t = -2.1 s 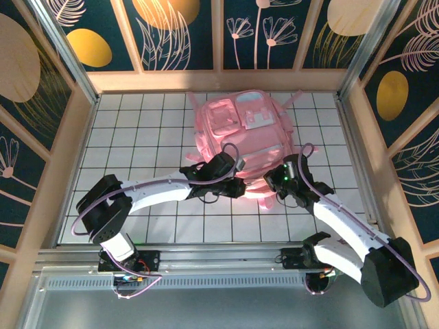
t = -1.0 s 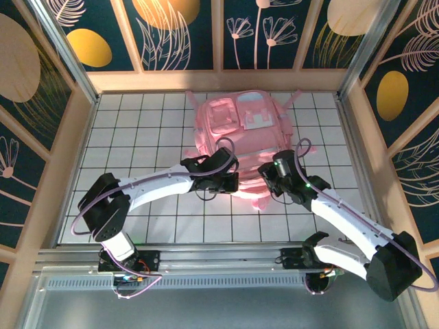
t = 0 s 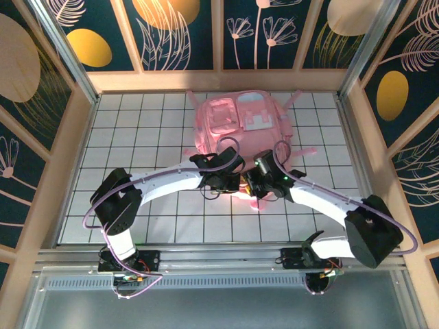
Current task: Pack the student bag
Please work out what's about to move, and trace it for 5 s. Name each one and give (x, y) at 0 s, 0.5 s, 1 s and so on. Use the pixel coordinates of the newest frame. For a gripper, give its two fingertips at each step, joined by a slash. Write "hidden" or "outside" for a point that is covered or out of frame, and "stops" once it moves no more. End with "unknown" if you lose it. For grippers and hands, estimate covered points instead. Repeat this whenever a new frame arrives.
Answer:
robot's right gripper: (243, 178)/(247, 186) (248, 181)/(248, 181) (252, 178)/(252, 178) (254, 176)/(254, 176) (257, 170)/(260, 182) (249, 176)/(252, 189) (247, 182)/(247, 182) (251, 180)/(252, 180) stops

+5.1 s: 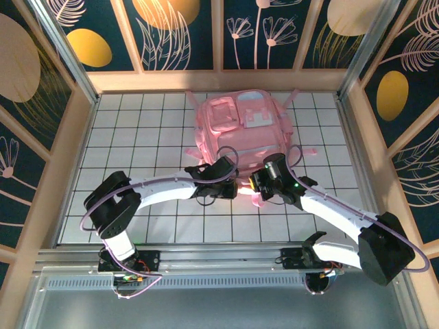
robot's left gripper: (230, 191)/(234, 191) (216, 190)/(233, 195) (209, 182)/(222, 190) (217, 184)/(227, 196) (223, 183)/(232, 195) (229, 179)/(236, 188) (229, 178)/(235, 184) (232, 178)/(233, 179) (228, 178)/(228, 178) (233, 181)/(233, 181) (225, 183)/(226, 183)
robot's right gripper: (251, 181)/(251, 181) (250, 179)/(251, 180) (250, 175)/(250, 175) (249, 173)/(249, 174) (248, 172)/(248, 172) (246, 172)/(246, 172) (244, 172)/(244, 172) (244, 170)/(244, 171) (245, 171)/(246, 172) (253, 171)/(253, 172) (256, 172)/(256, 172)

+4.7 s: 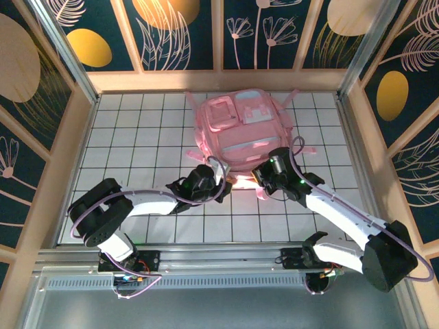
pink backpack: (244, 138) (245, 138) (246, 138) (247, 141) (248, 142) (249, 143) (249, 143) (249, 143) (246, 144) (241, 147) (237, 150)
robot's left gripper: (231, 184)/(231, 184) (220, 181)/(221, 181) (213, 179)/(214, 179) (215, 180)/(215, 180) (225, 182)/(225, 182) (227, 183)/(227, 183) (220, 181)/(220, 181) (215, 175)/(215, 175) (211, 172)/(211, 172) (199, 166)/(199, 166) (169, 172)/(171, 171)
robot's right gripper: (254, 172)/(255, 173) (256, 172)/(256, 172) (259, 172)/(259, 173) (267, 170)/(273, 179) (252, 176)/(258, 187) (251, 177)/(252, 181) (253, 177)/(253, 177) (254, 177)/(254, 177) (255, 178)/(255, 178) (245, 159)/(258, 172) (262, 153)/(278, 164)

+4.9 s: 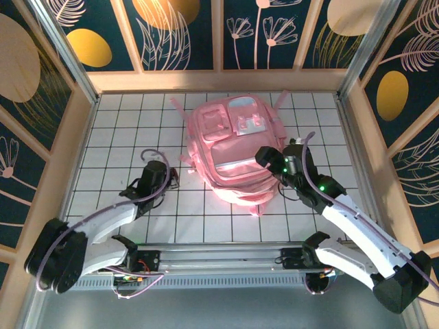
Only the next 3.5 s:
robot's left gripper: (174, 172)/(174, 172) (164, 166)/(185, 161) (161, 137)/(185, 137) (135, 132)/(163, 131) (111, 160)/(136, 154) (117, 153)/(141, 149) stops
robot's right gripper: (260, 153)/(275, 164) (277, 157)/(293, 169) (257, 166)/(274, 173) (266, 133)/(290, 137) (265, 126)/(292, 118) (303, 153)/(327, 157) (296, 149)/(319, 153) (297, 148)/(320, 152)

